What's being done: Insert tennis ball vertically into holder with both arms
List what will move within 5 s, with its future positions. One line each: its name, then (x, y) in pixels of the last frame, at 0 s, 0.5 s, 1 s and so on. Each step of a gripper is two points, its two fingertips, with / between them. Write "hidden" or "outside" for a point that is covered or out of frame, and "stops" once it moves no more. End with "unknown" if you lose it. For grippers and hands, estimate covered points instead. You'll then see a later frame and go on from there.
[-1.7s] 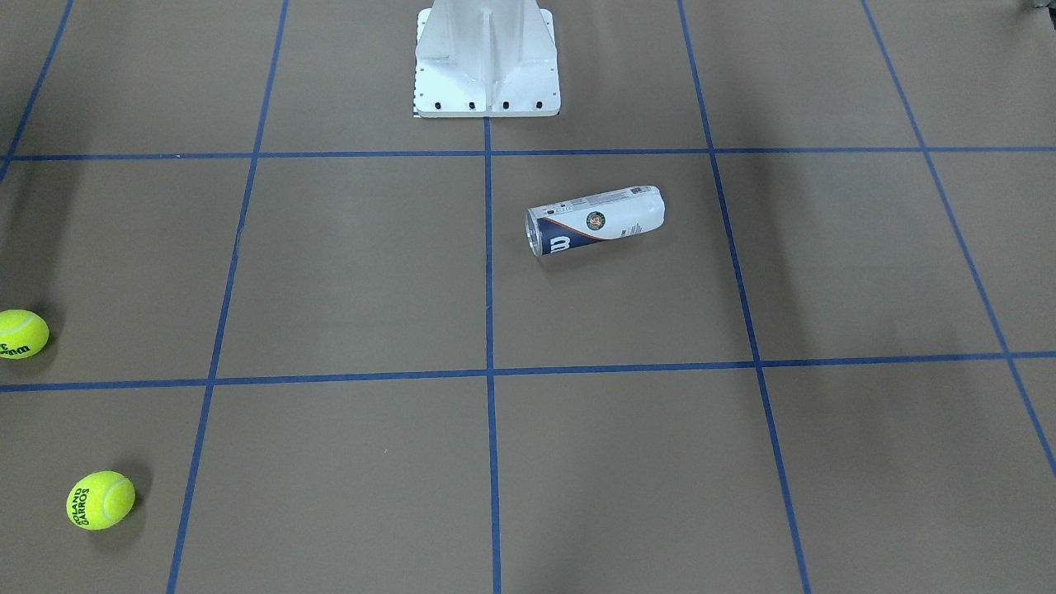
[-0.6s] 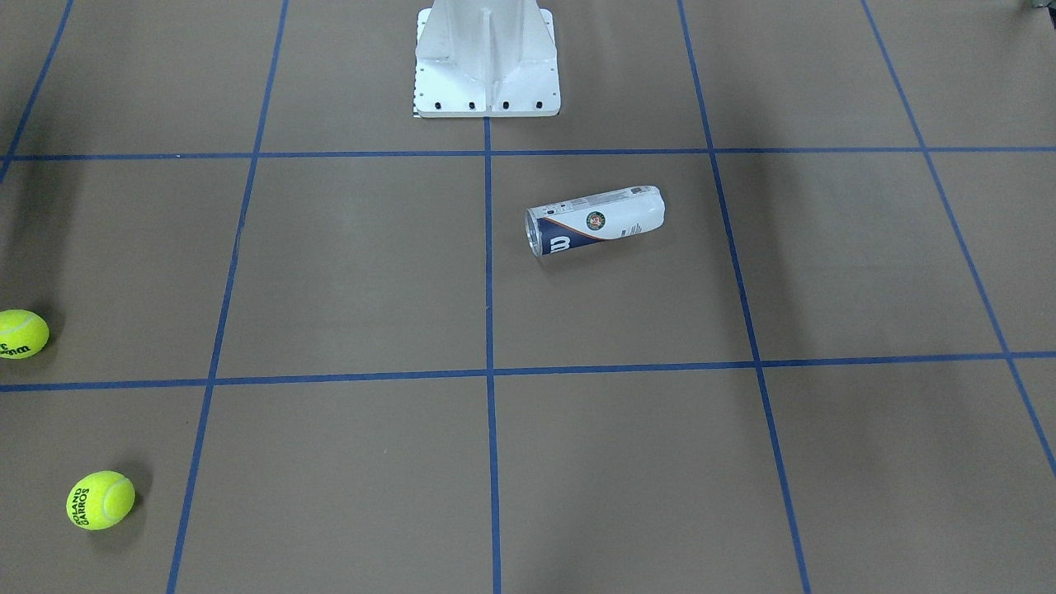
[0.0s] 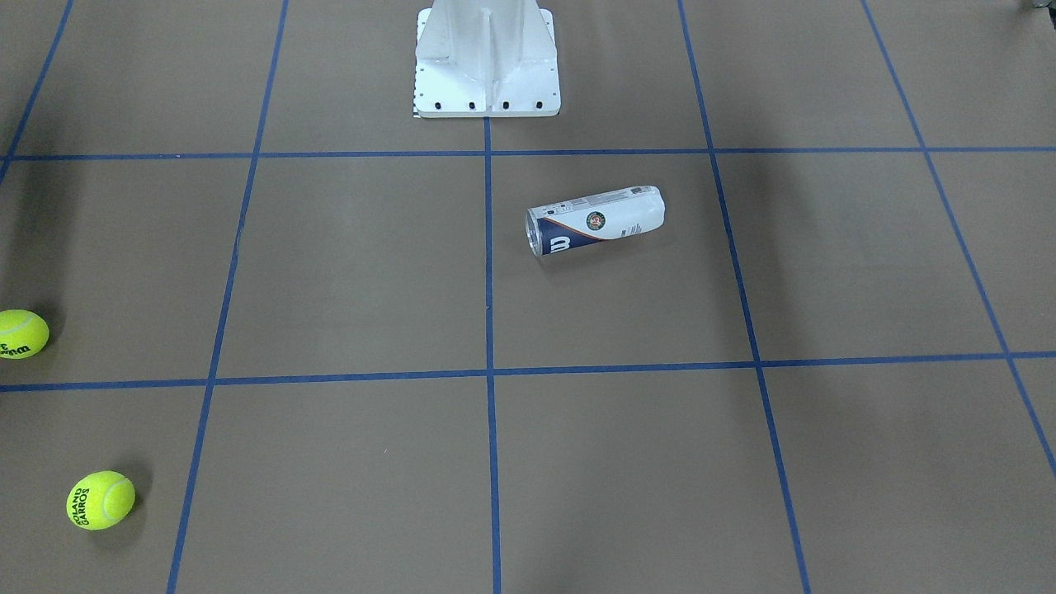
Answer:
robot's left gripper: outside outside outside (966, 314)/(900, 261) (803, 298)/(756, 239) (680, 262)/(646, 203) (612, 249)/(586, 190) (579, 251)/(558, 199) (556, 241)/(540, 194) (546, 237)/(532, 192) (546, 246)/(533, 202)

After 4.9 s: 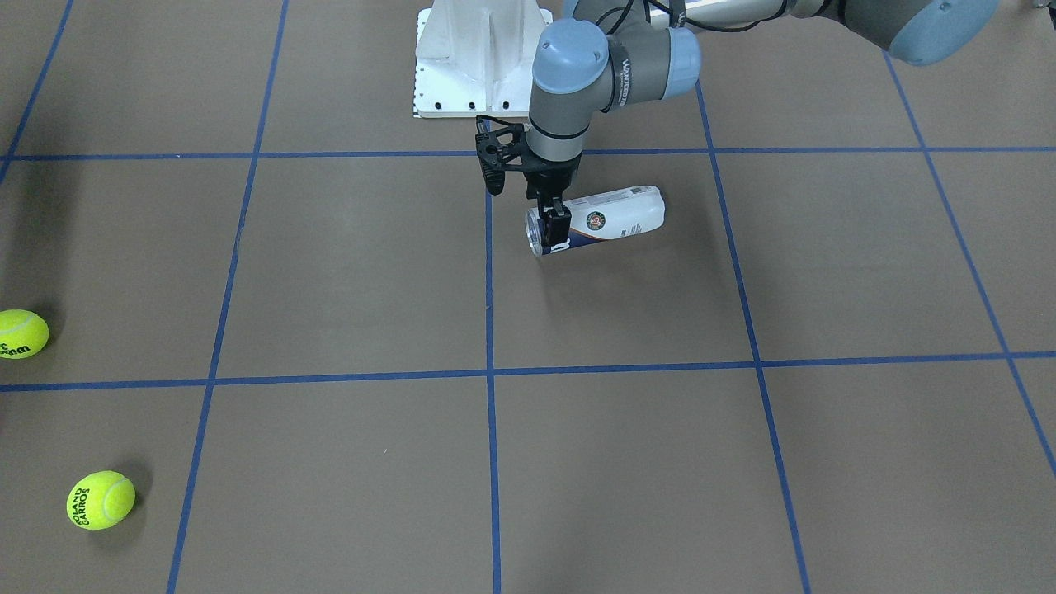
clear tennis ball can: (596, 219) (594, 216) (593, 212) (578, 207) (558, 200) (539, 194) (514, 195) (486, 202) (459, 208) (454, 225) (470, 251)
robot's left gripper: (546, 246)/(533, 201) (546, 247)/(533, 203) (547, 248)/(534, 205) (544, 246)/(532, 206) (538, 243)/(527, 208) (496, 227)/(483, 191) (458, 206)/(444, 160) (408, 162)/(397, 110) (408, 186)/(395, 133) (473, 253)/(447, 201) (491, 270)/(459, 224)

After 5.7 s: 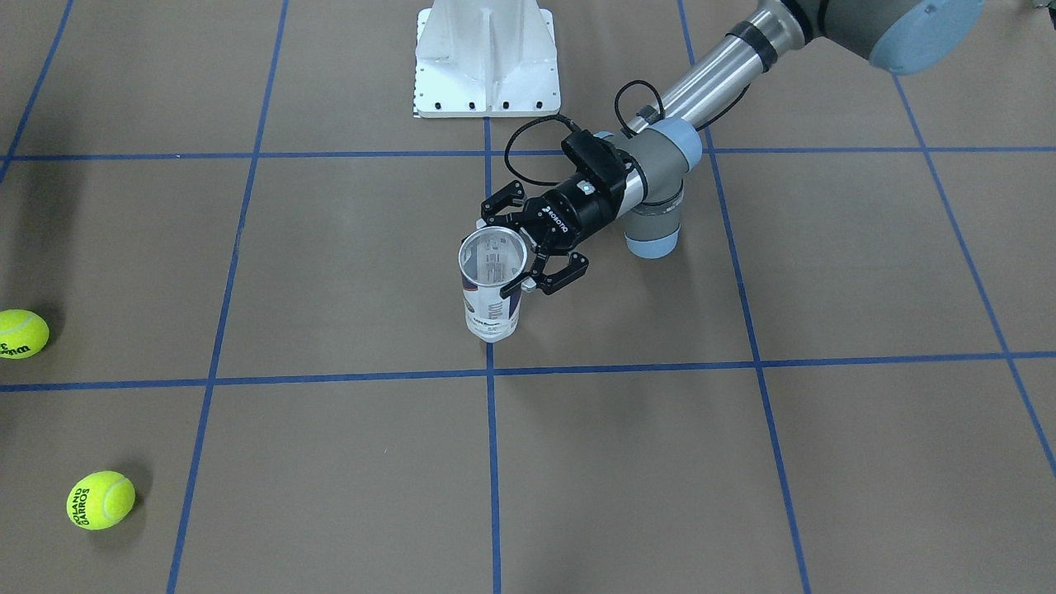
yellow Wilson tennis ball: (20, 333) (20, 333) (20, 333) (20, 333) (20, 333) (20, 333) (20, 333) (20, 333) (14, 335) (39, 347) (127, 331)
robot's right gripper: outside outside outside outside outside outside (5, 329)/outside (32, 332)/outside (35, 337)/outside (55, 350)/(4, 355) (137, 356)/(92, 362)

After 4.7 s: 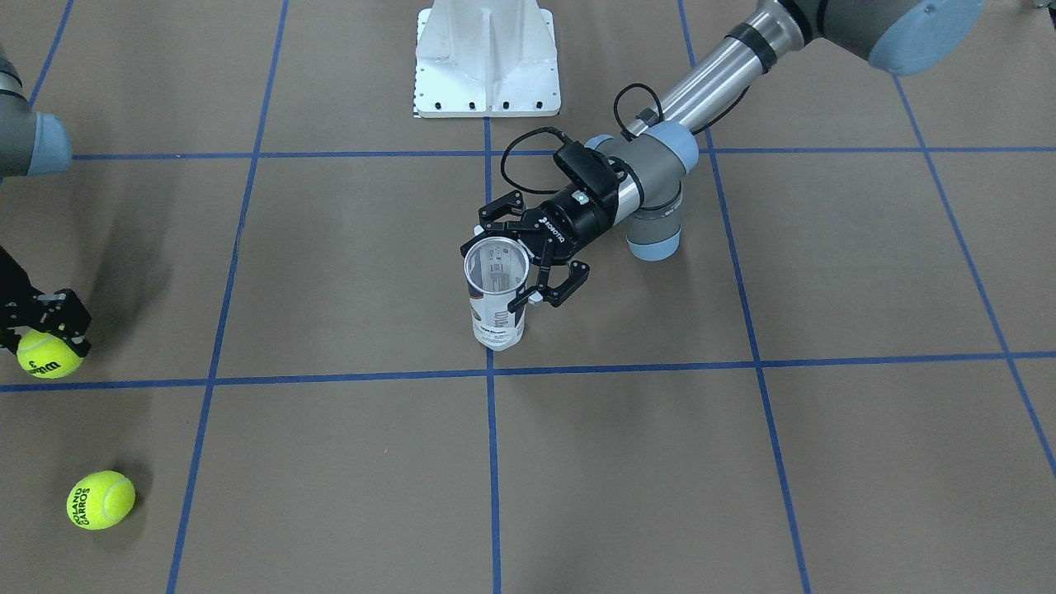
yellow Wilson tennis ball: (50, 351) (164, 321) (278, 290) (389, 257) (467, 236) (488, 246) (497, 263) (500, 284) (504, 304) stops
robot's right gripper: (77, 355)/(27, 361) (173, 350)/(129, 355) (301, 310)/(254, 308) (430, 259)/(378, 250) (516, 254)/(463, 240) (529, 260)/(478, 246) (529, 261)/(466, 243) (528, 256)/(458, 237) (497, 253)/(426, 237) (454, 258)/(378, 245) (359, 288)/(277, 280)

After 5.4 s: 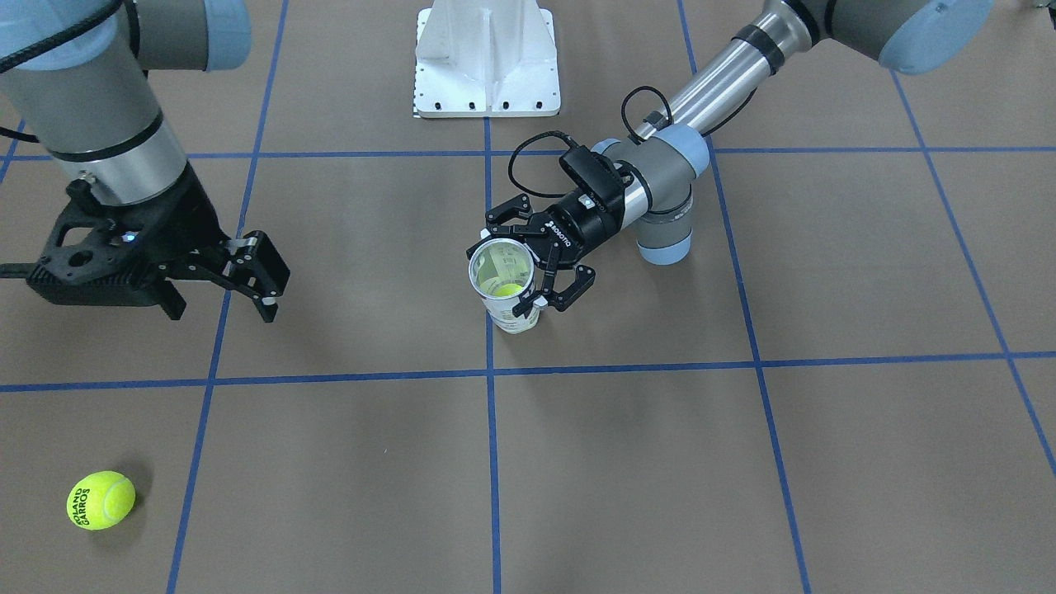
yellow Roland Garros tennis ball: (101, 500) (101, 500) (101, 500) (101, 500) (101, 500) (101, 500) (101, 500) (101, 500) (105, 499) (152, 483) (200, 468)
robot's left gripper: (512, 311)/(469, 260) (524, 310)/(482, 259) (527, 304)/(486, 254) (526, 290)/(490, 239) stops
robot's right gripper: (268, 318)/(182, 317) (165, 340)/(70, 343) (105, 347)/(6, 352) (45, 393)/outside (30, 458)/outside (79, 481)/outside (111, 480)/(34, 492) (126, 500)/(48, 510) (136, 499)/(72, 505) (140, 509)/(86, 514) (225, 484)/(171, 489)

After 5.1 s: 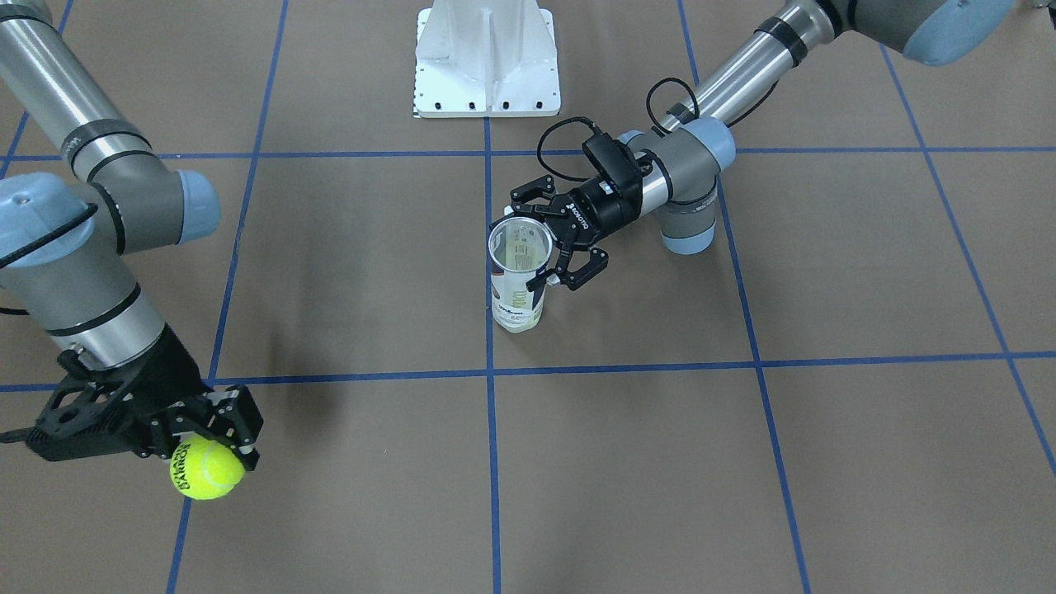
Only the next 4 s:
yellow Roland Garros tennis ball: (208, 465) (329, 354) (448, 244) (475, 242) (502, 239) (518, 270) stops
robot's left gripper: (525, 286)/(490, 234) (521, 285)/(487, 233) (519, 286)/(485, 233) (519, 286)/(485, 234) (519, 286)/(485, 234) (519, 285)/(485, 234) (517, 284)/(484, 232) (516, 276)/(482, 223) (518, 266)/(481, 210)
robot's right gripper: (250, 468)/(197, 476) (396, 347)/(344, 366) (481, 252)/(427, 267) (519, 203)/(466, 215) (535, 195)/(482, 206) (557, 191)/(484, 207) (554, 194)/(480, 209) (470, 233)/(385, 250) (232, 321)/(133, 349)

